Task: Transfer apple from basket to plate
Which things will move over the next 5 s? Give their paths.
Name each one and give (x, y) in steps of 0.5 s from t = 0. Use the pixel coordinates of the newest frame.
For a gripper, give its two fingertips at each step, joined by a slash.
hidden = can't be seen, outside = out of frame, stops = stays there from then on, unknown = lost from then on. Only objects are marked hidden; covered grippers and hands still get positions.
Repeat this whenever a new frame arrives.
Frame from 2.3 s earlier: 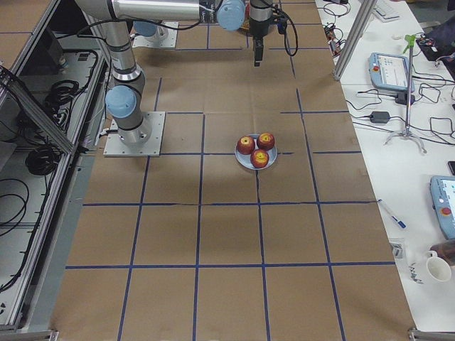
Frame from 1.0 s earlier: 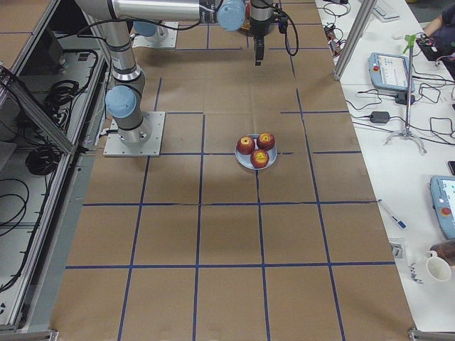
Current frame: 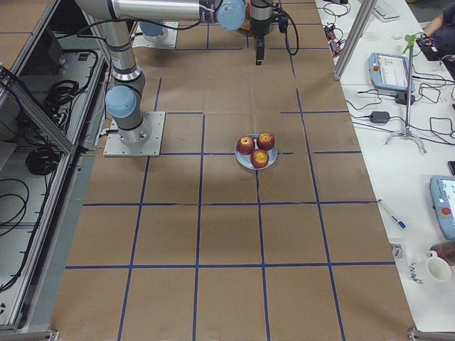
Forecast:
robot's left gripper: outside outside/(254, 3) (257, 10)/(256, 18) (256, 17)/(255, 25) (255, 17)/(255, 22) (254, 13)/(255, 18) (251, 41)/(252, 47) (250, 63)/(250, 69) (249, 66)/(249, 73) (249, 58)/(249, 69) (244, 15)/(244, 26)

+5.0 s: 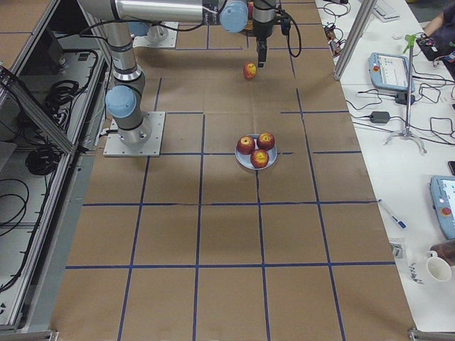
red-yellow apple: (250, 71) (250, 71) (250, 71) (250, 71) (250, 71) (250, 71) (250, 71) (259, 71) (266, 79) (268, 109) (268, 132)
robot's left gripper: (244, 15)/(244, 26) outside outside outside outside stops
robot's right gripper: (260, 52)/(261, 67) (261, 51)/(263, 65) (262, 43)/(262, 56) (260, 49)/(261, 60) (257, 57)/(257, 68) (250, 65)/(251, 75) (249, 67)/(249, 75) (256, 62)/(257, 68) (270, 75)/(271, 82) (275, 105)/(278, 113) (265, 131)/(268, 141)

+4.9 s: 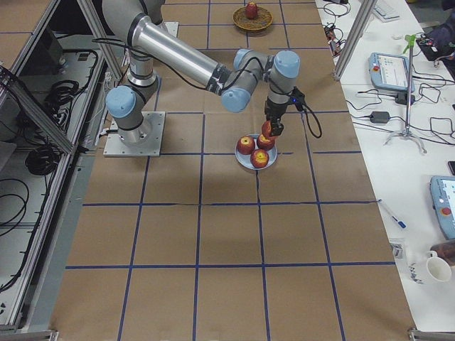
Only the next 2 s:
red-yellow apple: (269, 130) (264, 136) (261, 140) stops
robot's right gripper: (269, 126)/(273, 136) (258, 136)/(261, 145) (259, 133)/(264, 147) (268, 121)/(275, 137) (264, 84)/(269, 100)

